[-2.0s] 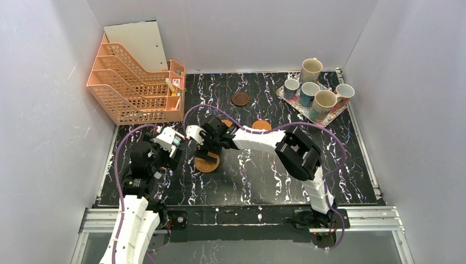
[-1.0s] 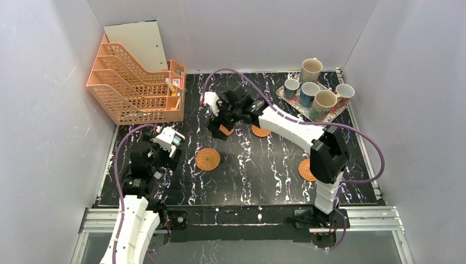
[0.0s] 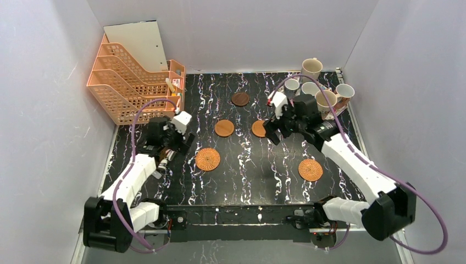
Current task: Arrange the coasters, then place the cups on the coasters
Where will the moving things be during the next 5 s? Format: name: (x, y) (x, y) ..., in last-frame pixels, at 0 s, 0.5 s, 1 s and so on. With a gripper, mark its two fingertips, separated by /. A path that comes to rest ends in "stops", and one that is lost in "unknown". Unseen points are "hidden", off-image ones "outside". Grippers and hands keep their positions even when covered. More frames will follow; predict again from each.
woven orange coaster: (310, 170) (310, 170) (310, 170) (310, 170) (310, 170) (310, 170) (310, 170) (310, 170) (291, 167) (283, 167) (282, 165)
left gripper: (185, 154)/(175, 149) (196, 157)/(187, 151) (204, 160)/(197, 153) (203, 162)/(196, 154) (202, 164)/(194, 156) (202, 154)/(194, 147) (196, 164)/(187, 156) (194, 166)/(186, 157) stops
right gripper: (277, 144)/(287, 136) (281, 146)/(291, 140) (285, 149)/(294, 142) (285, 149)/(294, 143) (285, 150)/(294, 143) (289, 152)/(298, 144) (313, 166)/(321, 158) (315, 171)/(323, 162) (299, 168)/(305, 159) (292, 168)/(299, 159) (290, 167)/(297, 157)

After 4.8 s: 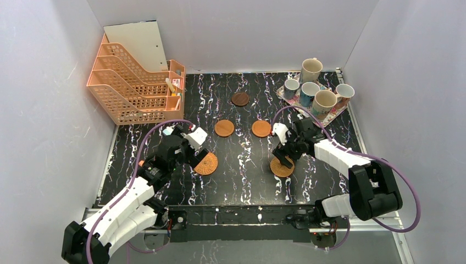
right gripper: (291, 168)/(297, 158) (290, 164)/(297, 155) (291, 154)/(299, 146) (291, 146)/(300, 139) (291, 159)/(299, 150) (290, 166)/(296, 157) (291, 168)/(298, 159) (292, 167)/(299, 157) (293, 155)/(301, 147) (296, 144)/(305, 136) (311, 132)/(319, 124)

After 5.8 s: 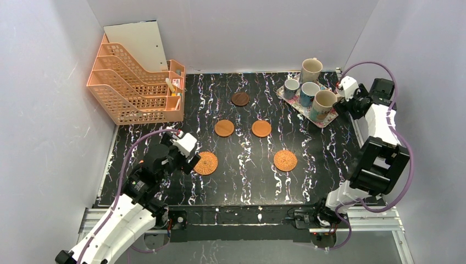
small grey mug: (291, 89) (291, 89) (291, 89) (291, 89) (291, 89) (291, 89) (291, 89) (290, 89) (287, 87) (283, 85) (278, 89)
right gripper: (337, 113)/(344, 104) (340, 105)/(343, 95) (327, 101)/(329, 89) (309, 101)/(311, 90) (299, 91)/(304, 82) (296, 93)/(303, 84) (294, 95)/(300, 86) (293, 95)/(299, 87) (290, 93)/(296, 85) (285, 90)/(293, 83) (280, 94)/(288, 87)

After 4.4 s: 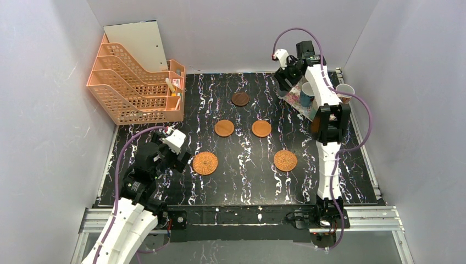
small grey mug: (284, 86) (278, 85) (280, 104) stops
right gripper: (287, 90)/(294, 83) (279, 92)/(287, 85) (281, 108)/(289, 101) (279, 112)/(288, 105) (284, 114)/(291, 107) (285, 116)/(288, 106) (283, 122)/(284, 109) (284, 123)/(284, 110) (282, 121)/(284, 108) (283, 120)/(284, 108) (284, 117)/(285, 108)

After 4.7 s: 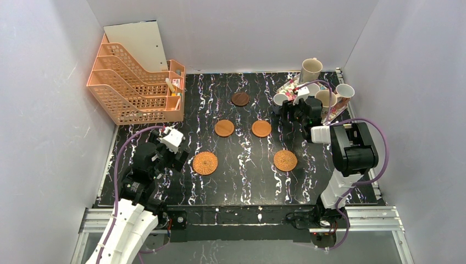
small grey mug: (280, 104) (280, 103) (280, 103) (277, 82) (262, 75) (248, 90) (244, 89) (240, 81) (240, 87) stops
right gripper: (283, 119)/(285, 108) (285, 116)/(286, 108) (286, 113)/(287, 109) (283, 93)/(284, 89) (268, 85)/(269, 80) (254, 99)/(255, 95) (250, 97)/(251, 93) (247, 89)/(248, 85) (246, 93)/(248, 90) (245, 99)/(247, 95) (247, 97)/(249, 94)

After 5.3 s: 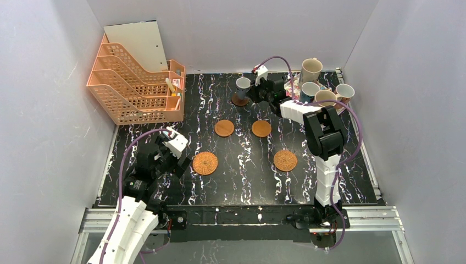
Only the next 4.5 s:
right gripper: (248, 96)/(250, 93) (248, 99)/(249, 95) (248, 99)/(249, 96) (247, 99)/(249, 96) (247, 99)/(248, 96) (247, 100)/(248, 96) (247, 102)/(248, 95) (246, 105)/(248, 94) (246, 108)/(248, 94) (254, 104)/(256, 92)

